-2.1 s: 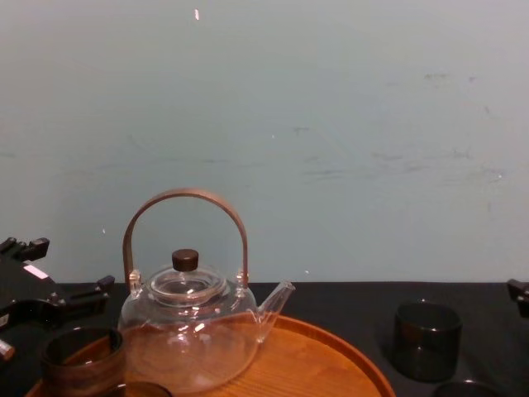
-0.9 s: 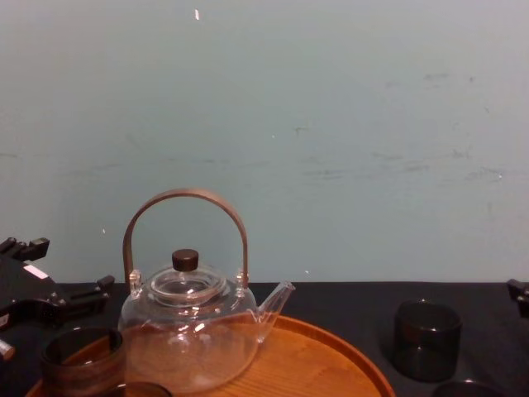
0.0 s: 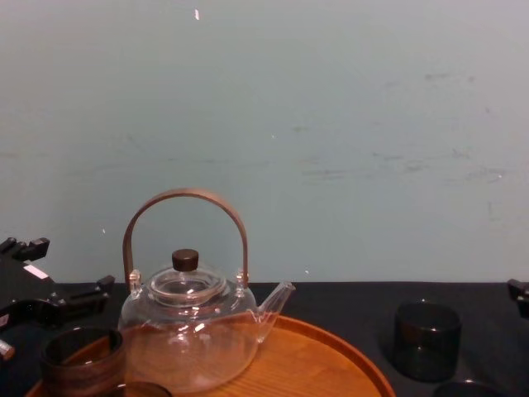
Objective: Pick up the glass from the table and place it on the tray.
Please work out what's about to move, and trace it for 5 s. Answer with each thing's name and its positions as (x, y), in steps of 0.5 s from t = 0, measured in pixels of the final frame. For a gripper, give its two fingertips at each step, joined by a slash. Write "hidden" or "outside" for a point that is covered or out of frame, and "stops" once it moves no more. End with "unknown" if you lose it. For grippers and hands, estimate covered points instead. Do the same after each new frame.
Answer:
right gripper: (511, 287)/(527, 256) (511, 287)/(527, 256) (515, 282)/(527, 252) outside outside outside outside outside (504, 395)/(513, 389) (481, 395)/(496, 387) (462, 395)/(478, 384)

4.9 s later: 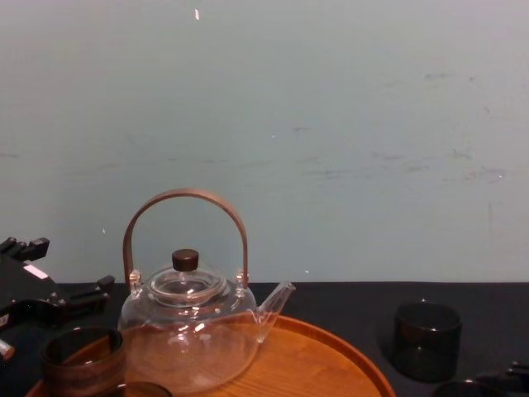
dark tinted glass: (469, 395) (469, 395) (468, 374) (468, 354) (467, 334) (395, 329) (342, 362) (314, 384) (307, 390) (305, 394) (306, 395)
right gripper: (463, 395)/(479, 384) (456, 395)/(475, 385) (453, 376)/(475, 351) (450, 355)/(474, 317) (446, 333)/(474, 283) (373, 327)/(400, 277) (318, 366)/(345, 309) (296, 395)/(317, 347) (289, 395)/(309, 364) (287, 395)/(309, 377) (287, 395)/(311, 382)

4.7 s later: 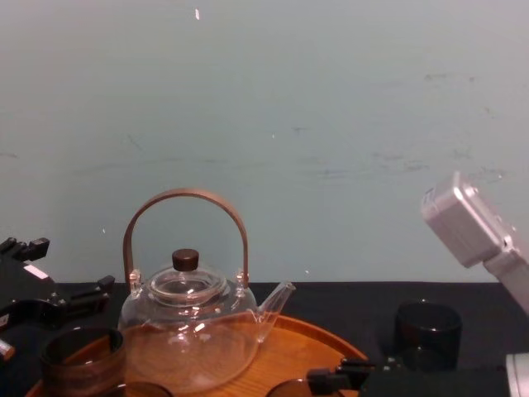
right gripper: (288, 395)/(310, 381) (287, 395)/(312, 382) (286, 395)/(314, 381) (302, 395)/(329, 380) (369, 395)/(390, 381) (460, 395)/(474, 366) (480, 382)/(507, 341) (482, 363)/(527, 323) (458, 356)/(502, 318) (433, 348)/(476, 314) (409, 341)/(450, 309)

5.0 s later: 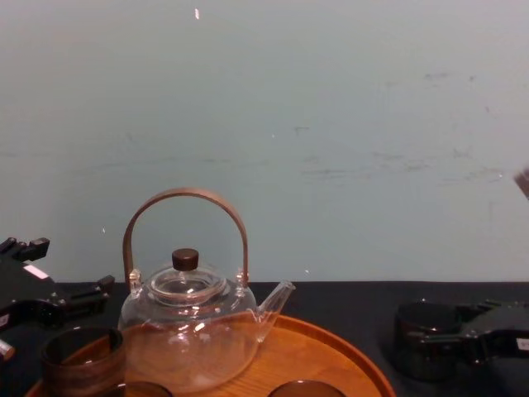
dark tinted glass: (427, 342) (426, 342) (425, 342) (424, 341) (426, 329) (422, 289) (379, 293) (348, 311) (327, 328) (323, 342) (322, 355)
right gripper: (409, 341)/(450, 309) (405, 339)/(448, 309) (401, 338)/(445, 309) (398, 336)/(443, 309) (404, 325)/(445, 297) (405, 287)/(441, 255) (356, 292)/(396, 255) (327, 314)/(364, 273) (306, 330)/(344, 290) (301, 344)/(339, 304) (300, 358)/(338, 317)

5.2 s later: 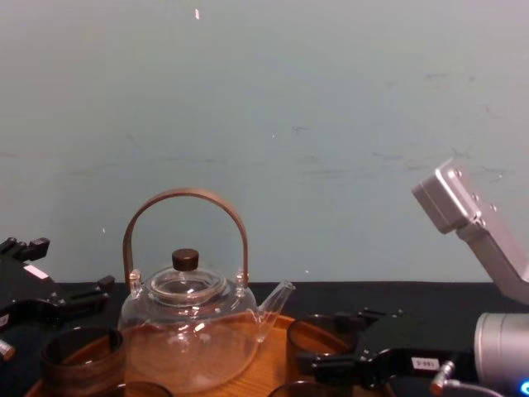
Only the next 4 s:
right gripper: (299, 363)/(337, 323) (297, 365)/(339, 322) (310, 366)/(352, 321) (326, 366)/(368, 321) (360, 349)/(404, 308) (421, 309)/(470, 276) (475, 278)/(526, 254) (486, 298)/(527, 273) (486, 302)/(527, 276)

